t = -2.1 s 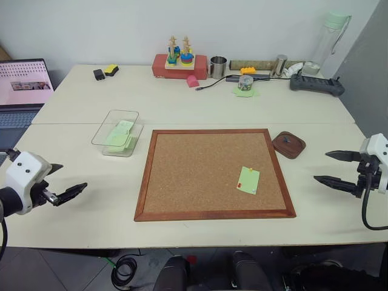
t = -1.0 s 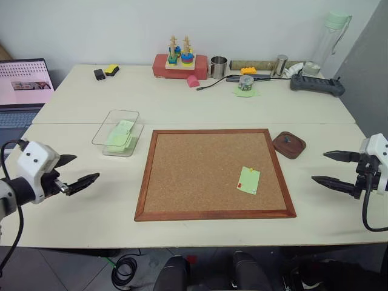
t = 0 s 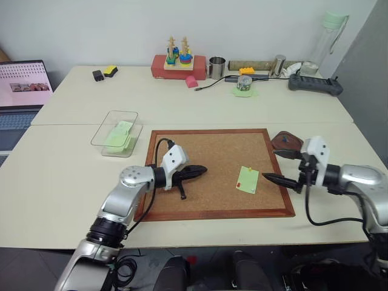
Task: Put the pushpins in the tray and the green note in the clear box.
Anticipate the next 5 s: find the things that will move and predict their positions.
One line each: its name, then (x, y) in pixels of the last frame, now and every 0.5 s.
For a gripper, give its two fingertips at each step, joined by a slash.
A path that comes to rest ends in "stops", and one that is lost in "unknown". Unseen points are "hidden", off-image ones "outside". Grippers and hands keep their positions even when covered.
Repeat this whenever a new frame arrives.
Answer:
yellow pushpin: (251, 169) (251, 169) hidden hidden hidden hidden hidden (292, 145) stops
white pushpin: (253, 192) (253, 192) (253, 192) (253, 192) (253, 192) (253, 192) (253, 192) (253, 192) (253, 191) (254, 187) (255, 179)
right gripper: (262, 174)/(272, 152) (249, 172)/(259, 155) (246, 170)/(252, 159) (246, 167)/(248, 162) (253, 158)/(254, 155) (287, 146)/(289, 144) (283, 141)/(296, 136) (265, 172)/(275, 156) (249, 196)/(252, 182) (250, 188)/(251, 183) (252, 181)/(253, 177)

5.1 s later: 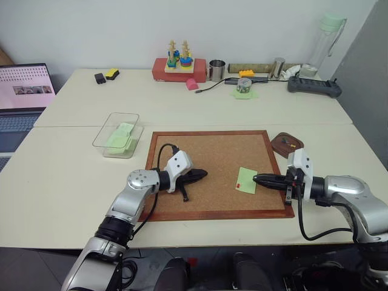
white pushpin: (255, 178) (271, 160) (283, 152) hidden (284, 152) stops
red pushpin: (239, 185) (239, 185) (239, 185) (239, 185) (239, 185) (238, 184) (234, 179) (229, 176) (222, 179) (223, 176) (223, 172)
green note: (247, 180) (247, 180) (247, 180) (247, 180) (247, 180) (246, 179) (242, 173) (237, 173) (226, 186) (223, 183) (221, 181)
left gripper: (208, 173)/(207, 172) (208, 173)/(206, 172) (208, 174)/(207, 172) (208, 174)/(207, 172) (208, 174)/(207, 172) (207, 174)/(206, 172) (206, 171)/(203, 168) (216, 168)/(208, 163) (222, 164)/(211, 159) (208, 177)/(198, 166) (219, 184)/(209, 170)
right gripper: (252, 179)/(253, 176) (269, 159)/(274, 156) (280, 147)/(289, 141) (255, 168)/(264, 155) (236, 192)/(239, 179) (235, 186)/(237, 181) (232, 181)/(233, 177) (226, 178)/(227, 175) (220, 180)/(220, 177) (220, 177)/(220, 173) (220, 173)/(220, 170)

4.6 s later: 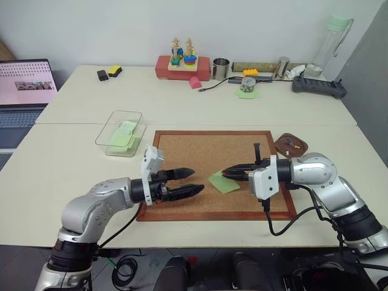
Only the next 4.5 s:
red pushpin: (224, 174) (222, 172) (222, 170) (225, 165) (268, 152) hidden hidden hidden hidden hidden
green note: (224, 182) (220, 180) (220, 180) (220, 179) (217, 173) (215, 166) (207, 152) (175, 143) (142, 135) (121, 130)
left gripper: (204, 186)/(195, 172) (224, 183)/(215, 169) (224, 179)/(220, 174) (222, 176)/(220, 175) (219, 170)/(217, 169) (217, 163)/(215, 162) (208, 150)/(206, 149) (174, 136)/(166, 133) (141, 123)/(126, 118) (119, 115)/(99, 107)
right gripper: (222, 175)/(222, 172) (219, 173)/(219, 169) (219, 171)/(220, 168) (222, 166)/(223, 163) (266, 153)/(267, 150) (290, 145)/(298, 141) (287, 139)/(303, 129) (269, 145)/(281, 131) (250, 150)/(258, 132) (246, 155)/(251, 134)

